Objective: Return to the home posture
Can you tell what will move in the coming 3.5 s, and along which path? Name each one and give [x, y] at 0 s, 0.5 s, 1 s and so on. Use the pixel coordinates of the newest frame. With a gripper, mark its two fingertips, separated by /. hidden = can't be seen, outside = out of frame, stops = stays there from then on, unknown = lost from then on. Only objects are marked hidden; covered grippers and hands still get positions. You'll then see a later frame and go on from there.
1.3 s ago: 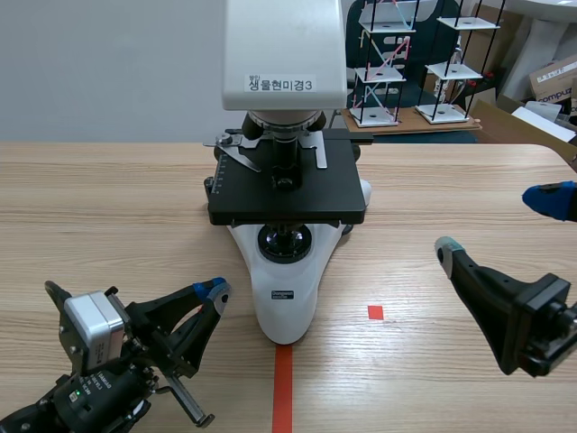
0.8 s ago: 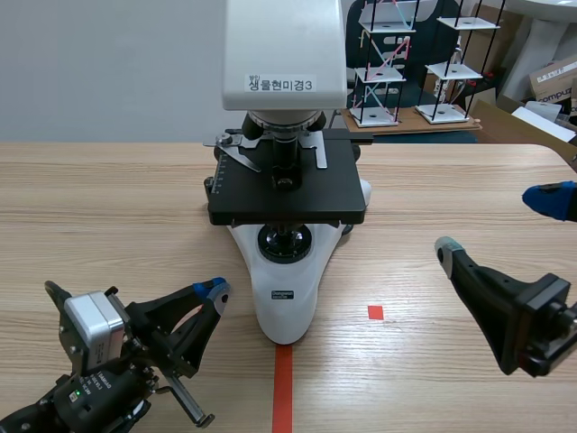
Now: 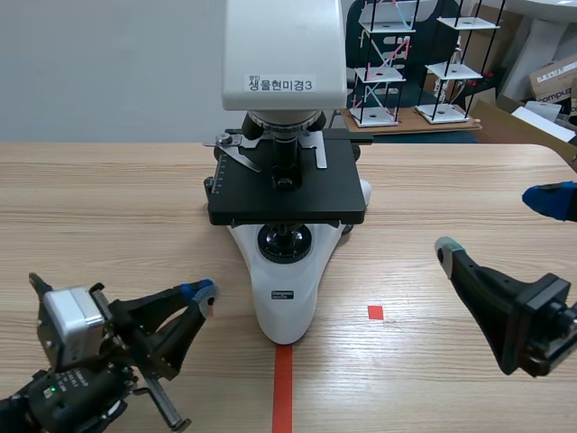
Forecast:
left gripper: [209, 282]/[215, 290] [151, 278]/[176, 324] [93, 274]/[138, 359] [35, 270]/[99, 393] stops

